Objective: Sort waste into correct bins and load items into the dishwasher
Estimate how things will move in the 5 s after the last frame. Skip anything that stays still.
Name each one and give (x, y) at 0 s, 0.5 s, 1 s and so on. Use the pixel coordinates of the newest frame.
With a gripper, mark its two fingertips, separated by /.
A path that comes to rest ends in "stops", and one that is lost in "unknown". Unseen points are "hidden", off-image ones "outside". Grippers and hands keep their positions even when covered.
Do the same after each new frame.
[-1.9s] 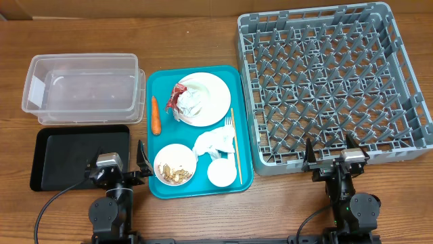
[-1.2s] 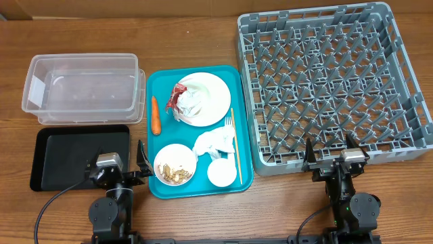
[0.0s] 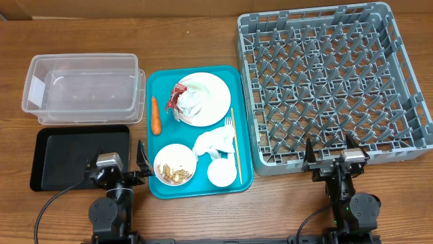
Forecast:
robot's left gripper: (103, 147)/(139, 141) (103, 147)/(139, 141) (103, 147)/(139, 141) (103, 147)/(139, 141) (103, 147)/(139, 141) (117, 140)/(153, 142) (118, 136)/(159, 152) (117, 118)/(157, 125) (132, 106)/(165, 105) (137, 96)/(164, 93) (142, 92)/(169, 91)

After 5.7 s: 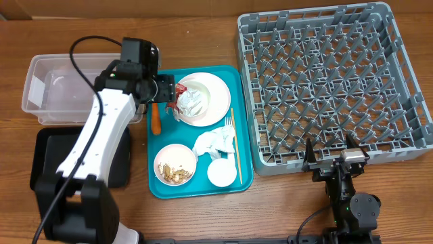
red wrapper: (176, 99) (176, 99) (176, 99) (176, 99) (182, 101) (169, 79) (120, 68) (66, 77) (76, 94) (86, 96) (85, 95)
robot's left gripper: (150, 92)/(173, 90) (157, 99)/(181, 96) (158, 101)/(183, 98) (163, 104)/(179, 101) (173, 111)/(173, 111) (167, 102)/(167, 102) (116, 87)/(116, 87) (71, 96)/(71, 96) (62, 105)/(67, 100) (51, 101)/(74, 79) (103, 77)/(129, 58)

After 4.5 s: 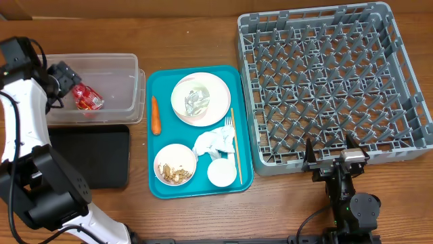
small crumpled paper ball: (196, 102) (196, 102) (196, 102) (196, 102) (196, 102) (196, 102) (188, 95) (153, 74) (125, 77) (126, 82) (123, 88)
robot's left gripper: (51, 101)/(74, 79) (103, 77)/(129, 58) (157, 78)/(187, 68) (176, 86)/(211, 87) (174, 101)/(205, 101) (186, 105)/(198, 105) (190, 94)/(190, 94) (144, 68)/(145, 68) (121, 74)/(123, 74) (122, 83)/(123, 82) (118, 89)/(122, 87)

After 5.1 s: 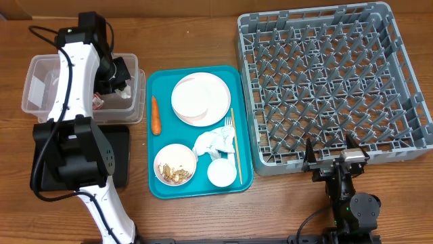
small crumpled paper ball: (122, 89) (123, 99) stops
robot's left gripper: (118, 91)/(122, 90) (117, 98)/(124, 95) (116, 96)/(117, 96) (142, 94)/(142, 94) (198, 110)/(198, 110) (199, 111)/(211, 114) (192, 117)/(215, 120) (190, 133)/(214, 135) (195, 139)/(218, 140) (195, 143)/(219, 145) (198, 143)/(217, 145)

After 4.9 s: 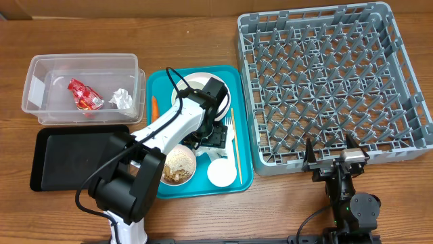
large crumpled white napkin: (214, 143) (213, 144) (212, 145) (206, 133) (197, 112) (162, 95) (89, 83) (87, 94) stops
robot's left gripper: (196, 143)/(219, 145) (200, 144)/(215, 144) (205, 144)/(210, 144) (204, 150)/(204, 150) (212, 120)/(212, 120) (149, 79)/(149, 79) (80, 88)/(81, 87) (73, 85)/(78, 80) (94, 81)/(94, 81) (139, 99)/(139, 99) (175, 107)/(177, 107)

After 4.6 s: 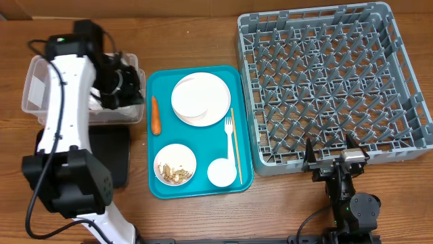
robot's left gripper: (146, 102)/(146, 102) (173, 107)/(182, 105) (166, 110)/(196, 102) (186, 121)/(199, 119) (199, 138)/(206, 138) (191, 158)/(197, 159) (193, 154)/(203, 154) (190, 156)/(201, 155) (190, 159)/(196, 159) (185, 161)/(194, 160) (182, 148)/(191, 148)

